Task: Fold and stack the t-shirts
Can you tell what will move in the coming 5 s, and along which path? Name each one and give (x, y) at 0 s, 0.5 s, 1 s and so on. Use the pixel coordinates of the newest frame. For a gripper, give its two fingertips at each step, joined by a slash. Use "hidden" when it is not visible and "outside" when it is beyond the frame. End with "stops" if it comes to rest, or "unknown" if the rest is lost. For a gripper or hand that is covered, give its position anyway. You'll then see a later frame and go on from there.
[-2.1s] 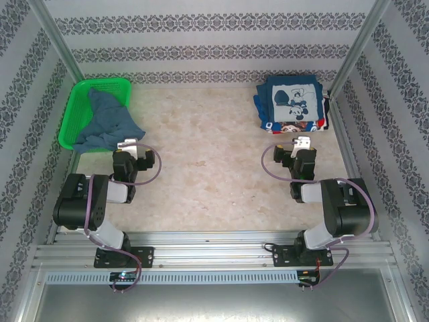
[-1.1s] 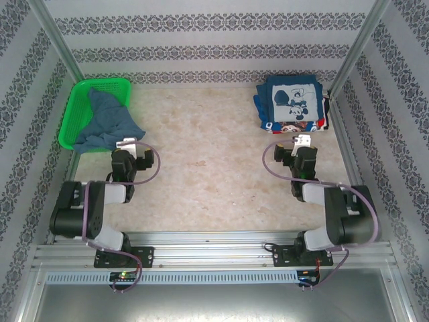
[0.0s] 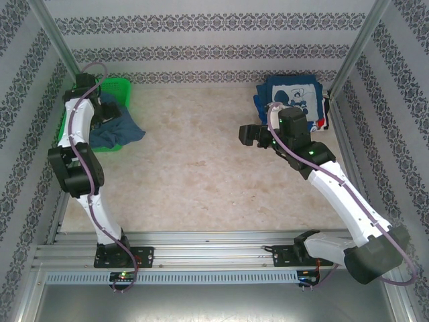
plain slate-blue t-shirt: (107, 125) (108, 126) (109, 125) (117, 93) (150, 67) (205, 91) (222, 137) (216, 152) (214, 151) stops
robot's left gripper: (94, 127)/(115, 117) (103, 141)/(118, 133) (113, 128)/(113, 128) (99, 47)/(99, 46) outside outside (177, 127)/(177, 127) (170, 130)/(170, 130) (172, 116)/(172, 115) (171, 113)/(172, 113) (166, 104)/(166, 104)
robot's right gripper: (243, 129)/(266, 129) (242, 130)/(265, 130) (237, 129)/(259, 128) (235, 125)/(258, 125) (237, 122)/(260, 123) (255, 120)/(279, 126) (253, 129)/(276, 136) (249, 156)/(271, 160) (253, 161)/(268, 164) (259, 159)/(261, 159) (267, 144)/(268, 145)

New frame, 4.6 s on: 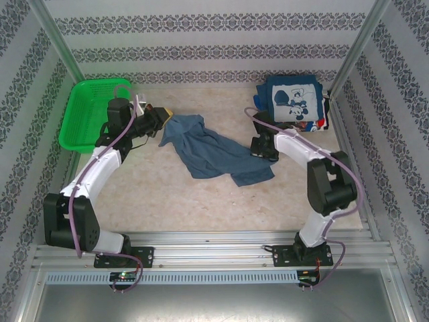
plain slate-blue t-shirt: (213, 151) (212, 151) (210, 152) (220, 160) (220, 154) stops
robot's left gripper: (171, 113)/(171, 113) (162, 97)/(162, 97) (149, 88)/(149, 88) (170, 121)/(170, 121) (172, 113)/(178, 107) (148, 127)/(164, 115) (147, 180)/(158, 173) (151, 175)/(157, 171) (159, 157)/(159, 157) (167, 167)/(168, 167) (161, 150)/(171, 142)
robot's right gripper: (260, 154)/(262, 154) (269, 142)/(270, 142) (273, 149)/(274, 149) (270, 148)/(271, 148) (265, 130)/(274, 134) (265, 144)/(284, 153) (260, 165)/(280, 176) (258, 165)/(278, 176) (256, 163)/(276, 173) (253, 164)/(274, 174) (252, 166)/(273, 175)

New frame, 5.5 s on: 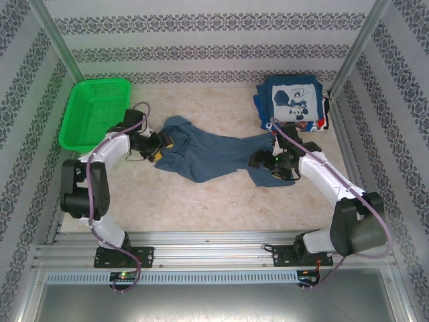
plain slate-blue t-shirt: (221, 154) (221, 154) (221, 154) (221, 154) (221, 154) (221, 154) (221, 154) (221, 153) (222, 153) (222, 152) (220, 141)
robot's left gripper: (163, 155)/(172, 146) (166, 145)/(176, 139) (169, 147)/(180, 145) (165, 147)/(176, 147) (167, 149)/(176, 150) (168, 147)/(173, 147) (169, 145)/(170, 145) (167, 140)/(167, 140) (165, 143)/(165, 143) (160, 143)/(160, 143) (139, 112)/(140, 112)
robot's right gripper: (252, 165)/(272, 174) (255, 165)/(275, 174) (256, 164)/(276, 173) (258, 163)/(278, 173) (259, 164)/(279, 173) (260, 164)/(280, 174) (271, 165)/(290, 178) (283, 175)/(299, 187) (287, 177)/(297, 184) (292, 180)/(293, 180) (306, 129)/(307, 129)

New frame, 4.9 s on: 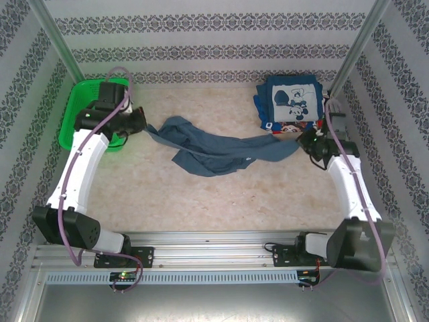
plain slate-blue t-shirt: (218, 146) (230, 120) (221, 105) (220, 119) (220, 133) (217, 145) (208, 151) (200, 157) (193, 163) (193, 167) (193, 170)
robot's left gripper: (143, 124)/(143, 124) (109, 54)/(109, 54) (90, 37)/(90, 37) (58, 35)/(58, 35) (38, 58)/(39, 58) (97, 107)/(98, 107) (114, 117)/(115, 117) (117, 108)/(117, 108) (113, 118)/(114, 118) (119, 140)/(119, 140) (118, 150)/(118, 150)
robot's right gripper: (302, 141)/(302, 142) (331, 74)/(332, 75) (346, 33)/(346, 34) (358, 31)/(358, 32) (368, 26)/(368, 27) (302, 42)/(302, 42) (265, 94)/(265, 94) (259, 90)/(259, 90) (262, 107)/(263, 107) (258, 131)/(258, 131) (259, 141)/(259, 141)

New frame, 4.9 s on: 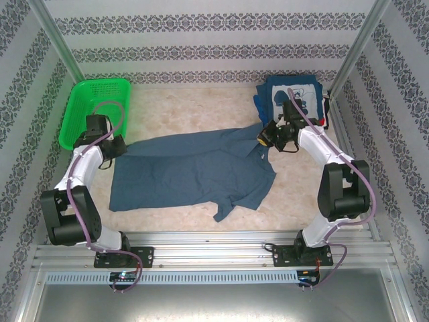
plain slate-blue t-shirt: (194, 170) (192, 170) (192, 171) (192, 172) (192, 172) (192, 172) (192, 172) (192, 172) (202, 175) (212, 179) (220, 184)
robot's left gripper: (119, 149)/(119, 149) (112, 137)/(112, 137) (111, 132)/(112, 132) (113, 143)/(113, 143) (112, 143)/(112, 143) (102, 149)/(119, 148) (96, 135)/(117, 129) (115, 186)/(132, 177) (120, 193)/(128, 188) (122, 184)/(134, 174) (141, 174)/(150, 166)
robot's right gripper: (259, 139)/(259, 140) (259, 142)/(260, 142) (260, 148)/(260, 148) (259, 156)/(259, 156) (258, 164)/(258, 164) (254, 164)/(261, 171) (259, 171)/(267, 179) (257, 190)/(266, 194) (277, 190)/(278, 190) (288, 194)/(298, 200) (276, 172)/(295, 182)

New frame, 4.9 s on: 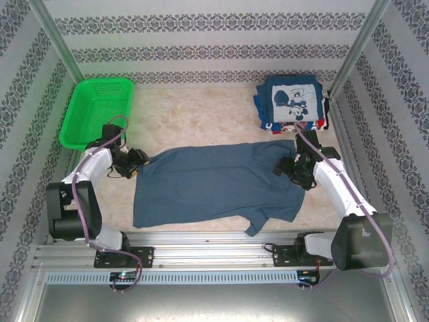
robot's left gripper: (138, 171)/(147, 162) (145, 176)/(153, 170) (145, 178)/(153, 172) (146, 173)/(152, 170) (148, 168)/(148, 168) (146, 149)/(146, 149) (146, 144)/(147, 144) (145, 144)/(145, 144) (144, 158)/(144, 158) (141, 172)/(141, 172) (139, 177)/(144, 174)
robot's right gripper: (278, 173)/(296, 183) (272, 170)/(291, 180) (271, 169)/(291, 179) (271, 168)/(291, 178) (271, 167)/(290, 178) (273, 178)/(287, 187) (277, 185)/(289, 193) (282, 185)/(285, 187) (285, 180)/(285, 181) stops

